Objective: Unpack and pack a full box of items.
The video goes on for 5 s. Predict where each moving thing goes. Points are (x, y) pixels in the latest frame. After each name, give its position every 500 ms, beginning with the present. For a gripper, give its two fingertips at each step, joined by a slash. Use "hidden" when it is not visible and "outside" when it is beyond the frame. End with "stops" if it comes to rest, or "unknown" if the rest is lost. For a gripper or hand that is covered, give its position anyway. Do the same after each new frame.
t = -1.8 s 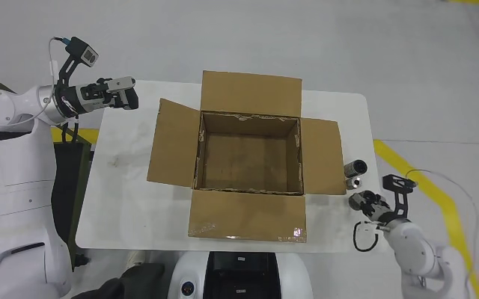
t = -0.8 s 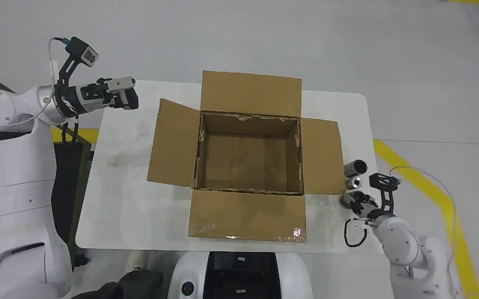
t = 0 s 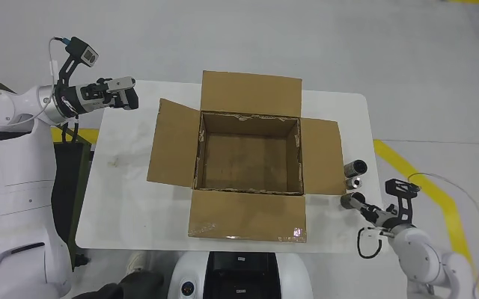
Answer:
hollow metal cylinder: (352, 200) (352, 200) (352, 200) (353, 200) (354, 199) (357, 192) (364, 175) (344, 147) (303, 136) (259, 138) (238, 142)
robot's right gripper: (349, 200)/(390, 210) (341, 198)/(381, 207) (339, 196)/(378, 204) (341, 195)/(368, 201) (342, 194)/(359, 197) (348, 192)/(366, 195) (360, 175)/(380, 177) (342, 142)/(363, 142) (286, 129)/(306, 122) (244, 139)/(262, 130) (225, 144)/(241, 135)

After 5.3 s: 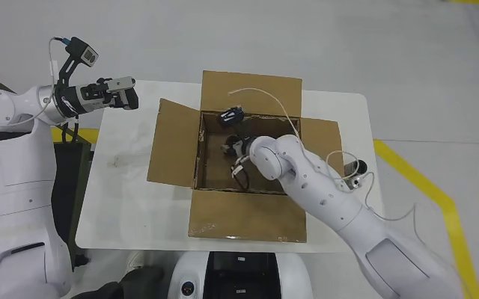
robot's right gripper: (222, 147)/(237, 139) (216, 155)/(232, 147) (207, 156)/(242, 136) (219, 149)/(255, 128) (245, 146)/(286, 126) (288, 142)/(334, 131) (323, 149)/(369, 147) (344, 164)/(389, 168) (350, 177)/(391, 184) (342, 178)/(376, 185) (343, 179)/(370, 185)

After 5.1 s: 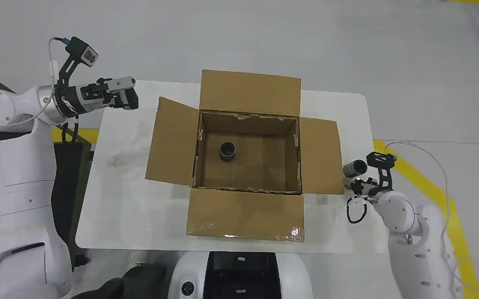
small shiny metal fitting: (353, 183) (353, 183) (353, 186) (355, 175) (357, 153) (307, 141) (263, 144) (253, 148) (249, 151) stops
robot's right gripper: (341, 178)/(368, 184) (344, 180)/(360, 183) (348, 181)/(358, 183) (352, 182)/(363, 183) (359, 152)/(371, 152) (299, 132)/(311, 127) (251, 139)/(261, 133) (244, 141)/(253, 136) (243, 150)/(252, 146) (241, 153)/(250, 148) (233, 156)/(257, 144)

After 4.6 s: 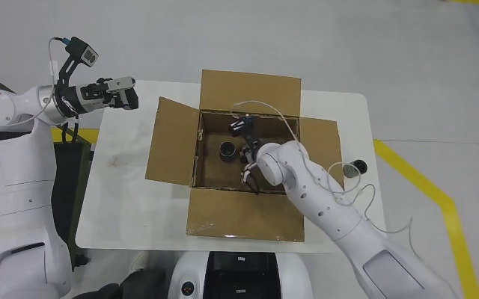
robot's right gripper: (239, 154)/(251, 148) (234, 154)/(256, 142) (233, 150)/(260, 134) (254, 140)/(286, 126) (304, 133)/(339, 127) (335, 140)/(366, 141) (352, 151)/(381, 156) (349, 161)/(381, 169) (343, 163)/(372, 171) (342, 160)/(369, 168) (347, 163)/(361, 167)

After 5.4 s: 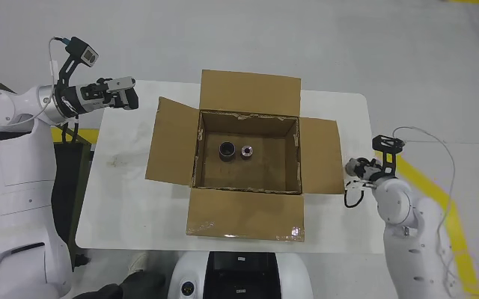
hollow metal cylinder: (358, 167) (365, 154) (353, 135) (307, 131) (282, 138) (270, 146) (266, 150) stops
robot's right gripper: (351, 160)/(366, 163) (358, 147)/(375, 150) (348, 127)/(369, 127) (293, 123)/(313, 117) (263, 134)/(280, 127) (261, 143)/(276, 138) (258, 147)/(272, 143) (256, 148)/(273, 144) (253, 150)/(274, 145) (247, 147)/(277, 138) (236, 147)/(266, 136)

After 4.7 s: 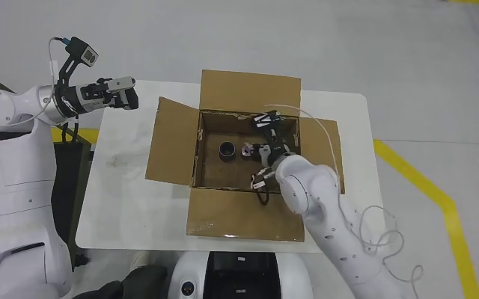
cardboard box: (248, 153) (248, 153) (248, 153) (248, 153) (248, 153) (248, 153) (247, 153) (243, 153) (239, 153) stops
robot's right gripper: (241, 146)/(272, 135) (244, 144)/(263, 138) (273, 147)/(302, 140) (317, 145)/(338, 146) (338, 150)/(354, 160) (330, 152)/(339, 161) (356, 154)/(344, 153) (331, 155)/(324, 146) (271, 165)/(277, 153) (249, 169)/(263, 160) (254, 166)/(268, 159)

